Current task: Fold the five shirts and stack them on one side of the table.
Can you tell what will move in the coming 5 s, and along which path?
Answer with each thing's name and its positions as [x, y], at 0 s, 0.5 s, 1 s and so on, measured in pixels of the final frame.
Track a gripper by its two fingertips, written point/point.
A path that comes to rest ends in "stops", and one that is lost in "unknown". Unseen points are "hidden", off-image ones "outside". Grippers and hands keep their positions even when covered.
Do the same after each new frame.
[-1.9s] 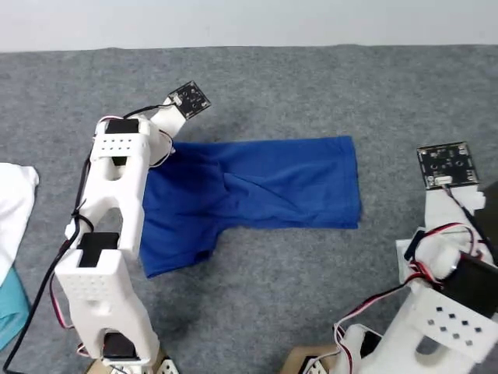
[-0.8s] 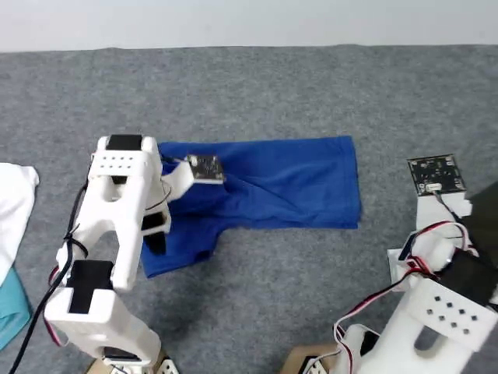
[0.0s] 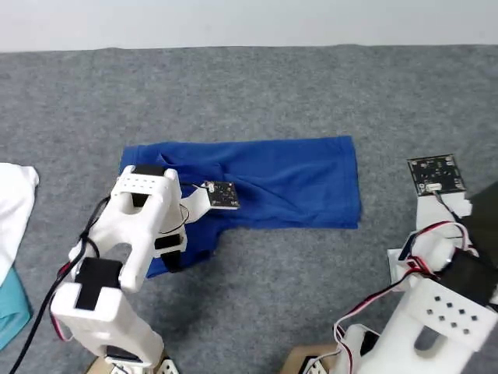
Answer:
blue shirt: [230, 194] [232, 192] [237, 188] [239, 186] [241, 184] [242, 183] stops
left gripper: [177, 272]/[177, 252] [173, 252]/[174, 246] [168, 238]/[169, 232] [169, 222]/[170, 217] [171, 207]/[171, 202] [175, 202]/[175, 196] [179, 199]/[179, 193] [183, 195]/[183, 190] [179, 182]/[178, 176] [166, 163]/[163, 158] [161, 158]/[156, 151]

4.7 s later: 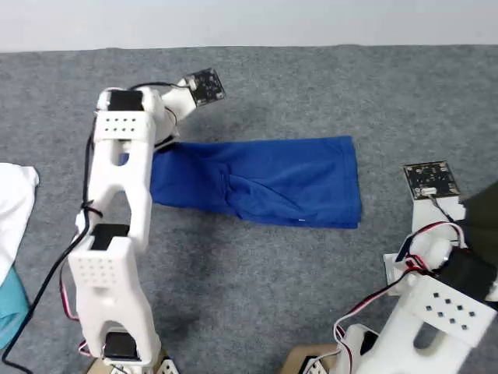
left gripper: [159, 156]/[156, 151] [162, 160]/[157, 151] [166, 164]/[158, 152] [165, 155]/[153, 141] [167, 164]/[157, 152] [165, 148]/[157, 139] [168, 143]/[157, 133] [175, 151]/[160, 138] [161, 139]/[149, 129] [172, 167]/[162, 159] [167, 165]/[156, 157]

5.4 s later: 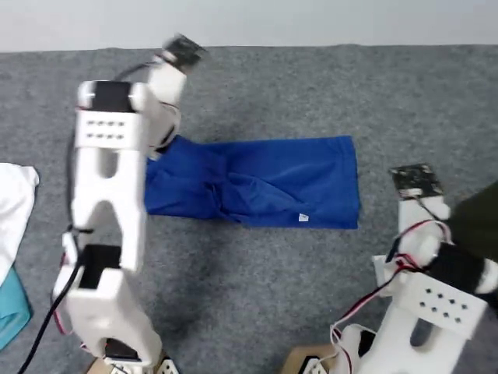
left gripper: [159, 155]/[146, 146] [95, 157]/[81, 157] [90, 172]/[77, 174] [85, 188]/[72, 191] [79, 192]/[67, 195] [73, 193]/[60, 197] [67, 195]/[54, 199] [37, 229]/[25, 235] [37, 240]/[25, 247] stops
right gripper: [402, 292]/[409, 293] [324, 233]/[337, 233] [288, 216]/[301, 215] [252, 199]/[264, 197] [233, 196]/[244, 194] [219, 197]/[227, 195] [205, 198]/[211, 195] [191, 219]/[198, 215] [183, 224]/[193, 217] [180, 227]/[191, 218] [186, 219]/[196, 212]

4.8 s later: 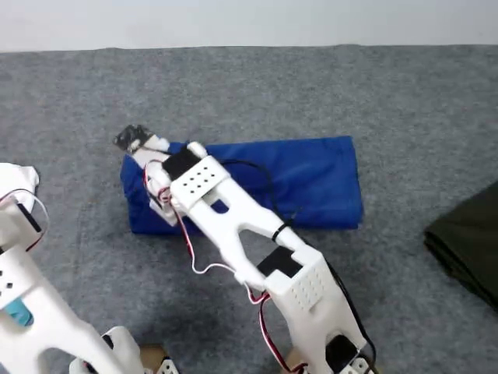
left gripper: [37, 239]/[25, 246] [37, 239]/[25, 246] [42, 245]/[30, 252] stops
right gripper: [189, 223]/[199, 215] [181, 214]/[192, 206] [170, 227]/[181, 218] [187, 214]/[196, 207] [205, 207]/[214, 200] [214, 196]/[223, 190] [206, 185]/[217, 179] [208, 195]/[219, 189] [229, 204]/[240, 197] [233, 184]/[245, 178] [297, 167]/[313, 165]

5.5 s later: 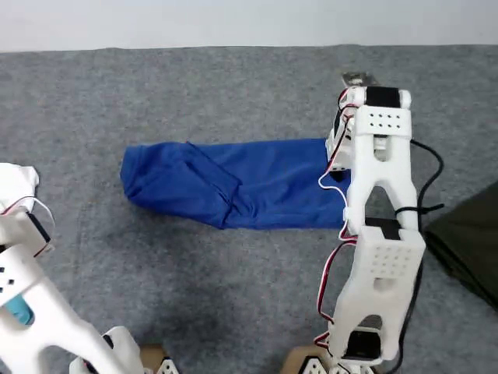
blue shirt: [245, 182] [245, 182] [245, 182] [236, 182] [210, 181] [191, 180] [184, 179] stops
right gripper: [337, 181]/[359, 182] [334, 185]/[358, 186] [344, 192]/[349, 192] [320, 176]/[326, 176] [246, 181]/[252, 179] [187, 187]/[192, 183] [156, 187]/[160, 183] [142, 182]/[150, 166] [128, 161]/[142, 118] [140, 188]/[152, 156] [152, 215]/[162, 194]

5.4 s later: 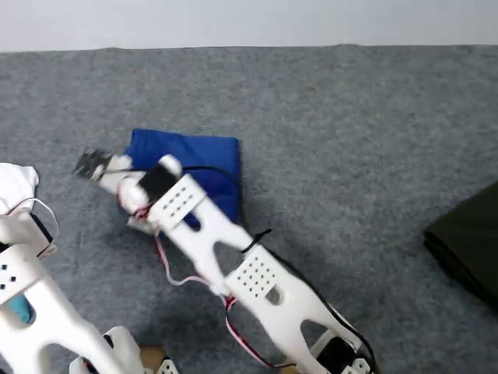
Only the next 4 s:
left gripper: [47, 251]/[35, 258] [47, 251]/[35, 258] [47, 251]/[35, 258] [48, 249]/[36, 256] [63, 236]/[50, 242] [88, 216]/[73, 219] [113, 196]/[96, 196] [138, 155]/[119, 155] [130, 166]/[123, 167]
right gripper: [162, 237]/[170, 224] [166, 197]/[176, 183] [178, 188]/[187, 177] [199, 209]/[208, 201] [224, 213]/[233, 206] [247, 196]/[256, 191] [270, 179]/[279, 175] [303, 210]/[312, 207] [304, 214]/[314, 211]

